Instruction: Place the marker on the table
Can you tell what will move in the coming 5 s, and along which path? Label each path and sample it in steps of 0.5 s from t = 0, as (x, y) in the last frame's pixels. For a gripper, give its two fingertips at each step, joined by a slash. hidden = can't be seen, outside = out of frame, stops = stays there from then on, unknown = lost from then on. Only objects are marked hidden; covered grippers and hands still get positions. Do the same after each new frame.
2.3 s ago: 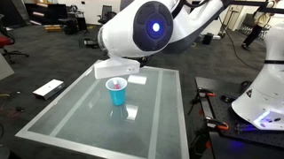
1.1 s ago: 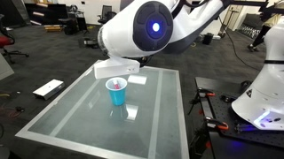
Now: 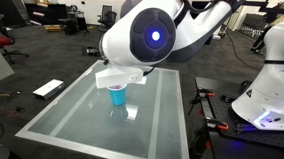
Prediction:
gripper: (114, 53)/(91, 54) (120, 61)/(98, 64) (121, 68)/(100, 73) (121, 70)/(101, 74) (122, 70)/(101, 74) (119, 70)/(105, 73) (122, 73)/(109, 76) (122, 75)/(112, 77) (125, 79)/(115, 81) stops

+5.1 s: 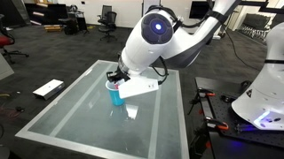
red marker: (117, 91) (117, 91) (117, 91) hidden hidden hidden hidden hidden hidden (113, 86) (111, 64)
gripper: (124, 80)/(114, 82) (122, 82)/(112, 84) (121, 82)/(111, 84) (121, 83)/(111, 85) (120, 82)/(111, 85) (120, 82)/(111, 85) (120, 82)/(110, 84) (117, 83)/(113, 84) (115, 84)/(111, 85) (111, 75)/(107, 76) (110, 54)/(105, 55)

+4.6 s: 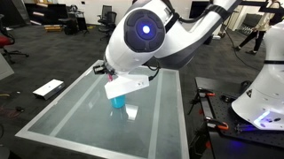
red marker: (112, 83) (111, 61) (124, 47) (138, 47) (142, 52) (141, 54) (144, 58) (148, 61) (150, 67) (150, 76) (151, 85)
gripper: (111, 71)/(106, 73) (111, 49)/(106, 50) (127, 35)/(122, 35) (141, 36)/(137, 36) (144, 41)/(140, 41) (141, 43)/(138, 43) (144, 46)/(140, 46) (146, 49)/(143, 50) (149, 57)/(146, 58) (151, 70)/(148, 70) (151, 78)/(147, 79)

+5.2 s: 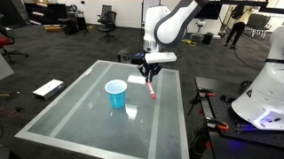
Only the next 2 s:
red marker: (151, 89) (148, 92) stops
gripper: (150, 81)/(147, 81) (148, 84)/(145, 84) (150, 83)/(140, 85) (150, 79)/(135, 81) (151, 67)/(136, 67)

